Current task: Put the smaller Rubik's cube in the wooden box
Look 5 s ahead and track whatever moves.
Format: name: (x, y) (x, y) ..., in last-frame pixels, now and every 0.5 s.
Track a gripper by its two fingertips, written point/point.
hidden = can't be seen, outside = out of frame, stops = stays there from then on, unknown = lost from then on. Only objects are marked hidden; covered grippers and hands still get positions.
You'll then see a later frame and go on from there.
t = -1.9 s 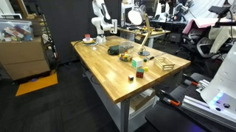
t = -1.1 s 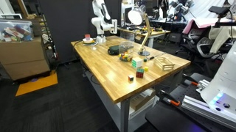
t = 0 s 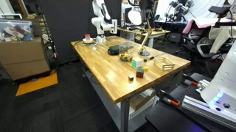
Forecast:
gripper: (153, 28)/(147, 29) (149, 38)/(146, 40) (149, 39)/(146, 41) (147, 45)/(144, 48) (150, 53)/(148, 57) (150, 55)/(148, 58) (149, 65)/(148, 69) (149, 68)/(148, 71) (148, 66)/(147, 70) (145, 68)/(144, 72) (143, 68)/(142, 73)

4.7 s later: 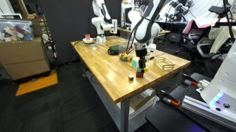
black Rubik's cube: (140, 73) (140, 73) (140, 73) (140, 73) (140, 71) (147, 64) (156, 56) (163, 53) (167, 53) (166, 54) (165, 56)
gripper: (144, 68)/(143, 72) (143, 69)/(142, 73) (142, 69)/(142, 74) (141, 71)/(141, 76) (141, 71)/(141, 73) (147, 64)/(146, 65) (157, 55)/(156, 56) (168, 52)/(166, 53) (169, 52)/(167, 53) (169, 53)/(167, 53) (167, 55)/(165, 55)

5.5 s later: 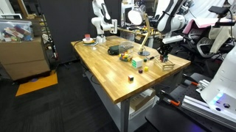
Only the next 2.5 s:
black Rubik's cube: (164, 58) (165, 60) (165, 61) (166, 63) stops
gripper: (166, 58)/(164, 59) (167, 60)/(165, 60) (167, 61)/(165, 62) (169, 62)/(164, 63) (171, 60)/(162, 62) (172, 58)/(163, 61)

